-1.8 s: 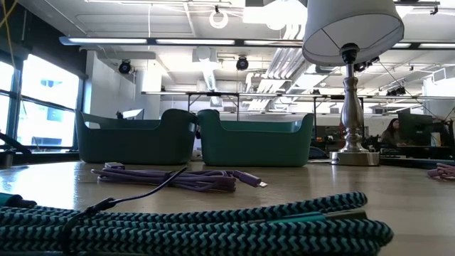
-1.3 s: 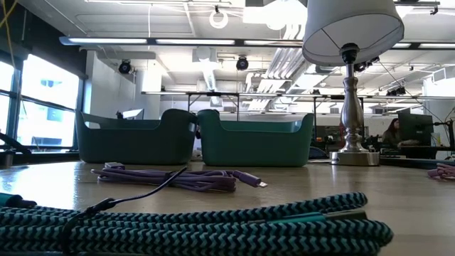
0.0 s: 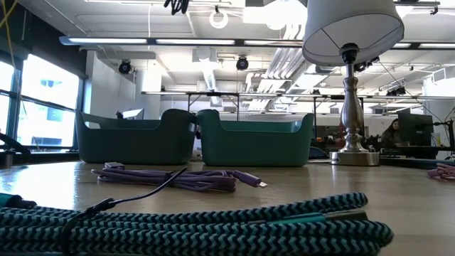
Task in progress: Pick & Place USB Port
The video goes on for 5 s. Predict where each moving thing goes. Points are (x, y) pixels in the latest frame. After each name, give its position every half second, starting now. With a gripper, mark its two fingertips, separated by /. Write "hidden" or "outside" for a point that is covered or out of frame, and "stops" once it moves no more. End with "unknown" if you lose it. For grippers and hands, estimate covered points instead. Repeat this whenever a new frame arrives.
dark green coiled cable: (178, 2) (181, 1) (183, 0) hidden hidden hidden (217, 4) (257, 58) hidden hidden hidden
robot's left gripper: outside outside outside outside outside outside outside (120, 20)/(112, 21) (114, 30)/(105, 32) (115, 45)/(105, 47) (122, 41)/(113, 43)
robot's right gripper: outside outside outside outside outside outside outside (252, 57)/(252, 57) (271, 64)/(273, 74) (357, 12)/(355, 34) (360, 19)/(379, 30)

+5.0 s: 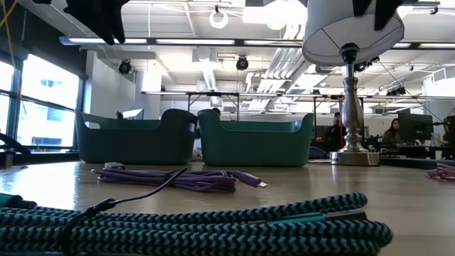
robot's left gripper: (122, 41)/(113, 43) (117, 41)/(106, 41) (118, 39)/(107, 38) (118, 39)/(107, 39) (121, 38)/(110, 37) (141, 13)/(131, 10) outside outside outside outside outside
robot's right gripper: (360, 19)/(379, 30) (355, 85)/(381, 93) outside outside outside outside outside outside outside outside outside

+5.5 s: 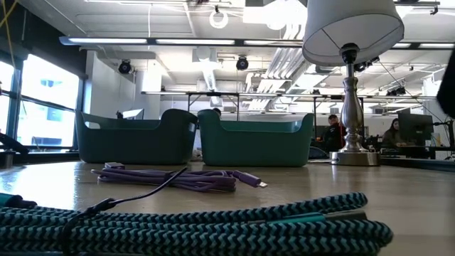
robot's left gripper: outside (147, 49)/(147, 49) (136, 94)/(132, 94) (125, 102)/(112, 100) (65, 34)/(42, 11) outside outside outside outside outside outside
robot's right gripper: outside outside outside outside outside outside/(219, 21) (202, 46)/(212, 63) (191, 70)/(204, 84) (199, 113)/(211, 121) (192, 129)/(208, 142) (202, 159)/(217, 171)

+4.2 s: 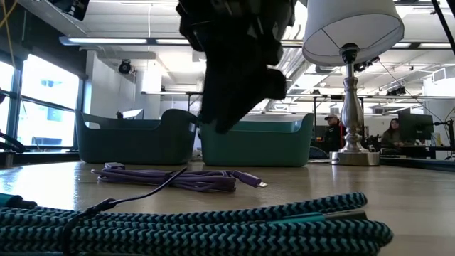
purple coiled cable: (179, 178) (179, 178) (178, 178) (178, 177) (178, 175) (146, 66) hidden hidden hidden hidden hidden
robot's left gripper: outside outside outside (84, 0)/outside (84, 1)/outside outside outside outside outside outside outside
robot's right gripper: (205, 123)/(218, 132) (198, 146)/(214, 157) (201, 163)/(216, 175) (213, 184)/(225, 191) (216, 184)/(216, 185) (186, 72)/(187, 72) outside outside outside outside outside

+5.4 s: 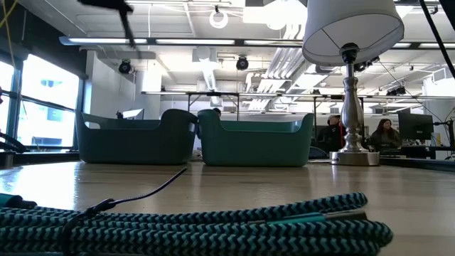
purple coiled cable: (126, 23) (125, 70) (136, 110) hidden hidden hidden hidden hidden hidden hidden hidden
robot's left gripper: (132, 9)/(131, 9) (127, 80)/(126, 81) (130, 101)/(126, 103) (128, 80)/(122, 82) outside outside outside outside outside (65, 31)/outside (55, 140)/outside

